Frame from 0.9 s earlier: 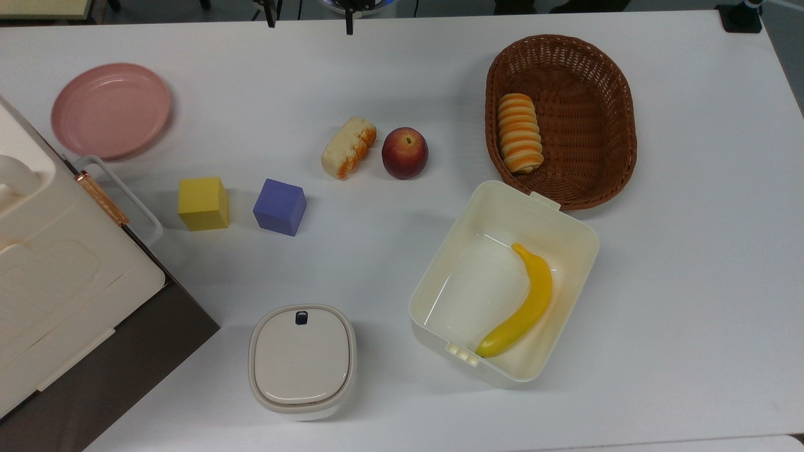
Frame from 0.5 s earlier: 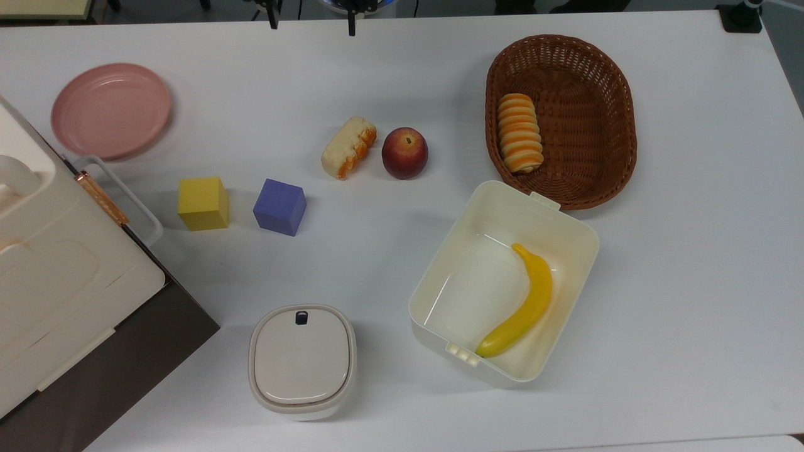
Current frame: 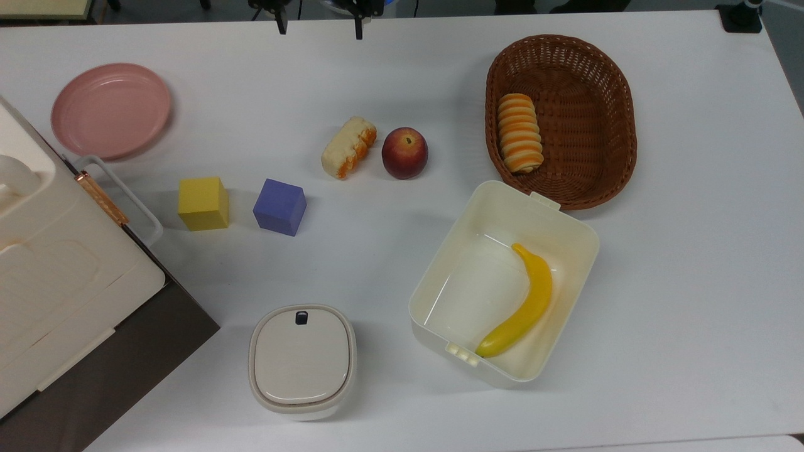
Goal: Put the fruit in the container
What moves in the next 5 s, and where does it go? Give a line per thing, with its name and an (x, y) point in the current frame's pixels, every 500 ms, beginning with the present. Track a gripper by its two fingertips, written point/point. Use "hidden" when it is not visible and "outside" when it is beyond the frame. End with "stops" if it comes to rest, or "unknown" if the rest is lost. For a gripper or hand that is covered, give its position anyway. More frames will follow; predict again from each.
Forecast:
red apple: (404, 152) (404, 152) (404, 152) (404, 152) (404, 152) (403, 149) (404, 140) (440, 151) (484, 204) (482, 259) (480, 252)
robot gripper: (283, 33)/(359, 39) (315, 57)/(385, 59) (355, 105)/(418, 103) (373, 135)/(433, 132) (377, 151)/(435, 147) (378, 149)/(430, 147) (380, 140)/(429, 139) (411, 151)/(471, 149) (453, 206)/(517, 202) (462, 225)/(532, 219) (411, 185)/(484, 182)

